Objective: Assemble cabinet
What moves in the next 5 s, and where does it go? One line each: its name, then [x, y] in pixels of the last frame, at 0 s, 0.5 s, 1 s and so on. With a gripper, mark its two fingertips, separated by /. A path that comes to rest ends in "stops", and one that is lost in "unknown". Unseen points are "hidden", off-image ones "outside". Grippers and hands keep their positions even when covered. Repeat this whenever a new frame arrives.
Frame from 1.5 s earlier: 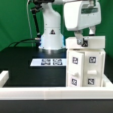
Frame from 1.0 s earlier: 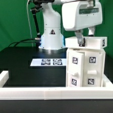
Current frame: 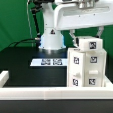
gripper: [78, 43]/[96, 41] [79, 43]/[96, 42] [80, 42]/[96, 42] [83, 42]/[93, 42] [86, 42]/[89, 43] [89, 42]/[86, 44] [91, 37]/[88, 39] [92, 35]/[90, 36] [86, 36]/[102, 34] [84, 36]/[108, 33] [82, 37]/[108, 33]

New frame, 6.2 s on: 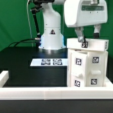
gripper: [83, 42]/[95, 39] [82, 46]/[94, 42] [83, 45]/[93, 43] [80, 45]/[95, 43] [79, 45]/[97, 44] [80, 45]/[97, 44] [81, 44]/[96, 44] [84, 44]/[92, 45] [89, 44]/[89, 46] [92, 43]/[89, 45] [94, 39]/[91, 42]

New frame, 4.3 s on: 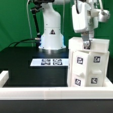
white rectangular cabinet top: [89, 45] [87, 45] stops
gripper: [91, 43]/[88, 46] [93, 43]/[89, 46] [96, 37]/[92, 39] [92, 38]/[98, 39] [87, 38]/[107, 36] [84, 39]/[109, 35] [82, 39]/[107, 35] [83, 40]/[103, 36] [80, 43]/[97, 39] [79, 45]/[95, 42] [80, 45]/[93, 42]

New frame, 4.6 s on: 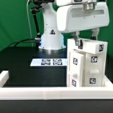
white rectangular cabinet top: [87, 46] [87, 46] [87, 46] [85, 46] [85, 46] [86, 46] [88, 45] [88, 45] [90, 44] [94, 44] [94, 45]
white two-door cabinet body: [86, 70] [86, 70] [85, 70] [85, 70] [85, 70] [85, 70] [85, 70] [87, 70] [89, 70] [92, 70] [92, 70]
gripper: [80, 45]/[93, 42] [79, 45]/[93, 42] [77, 45]/[95, 43] [77, 44]/[95, 43] [79, 44]/[93, 43] [81, 44]/[92, 44] [85, 43]/[89, 44] [90, 43]/[87, 44] [93, 42]/[87, 44] [97, 42]/[91, 44] [99, 40]/[91, 42]

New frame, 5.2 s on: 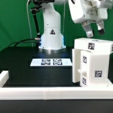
gripper: [101, 35]/[92, 37] [101, 34]/[95, 35] [95, 34]/[108, 31] [92, 35]/[112, 31] [87, 36]/outside [87, 36]/[111, 32] [88, 36]/[107, 33] [89, 40]/[103, 37] [85, 45]/[100, 42] [87, 45]/[98, 43] [85, 45]/[99, 42]

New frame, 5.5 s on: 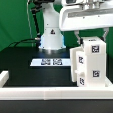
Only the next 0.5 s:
white rectangular cabinet top: [93, 45] [89, 45]
white two-door cabinet body: [90, 70] [86, 70]

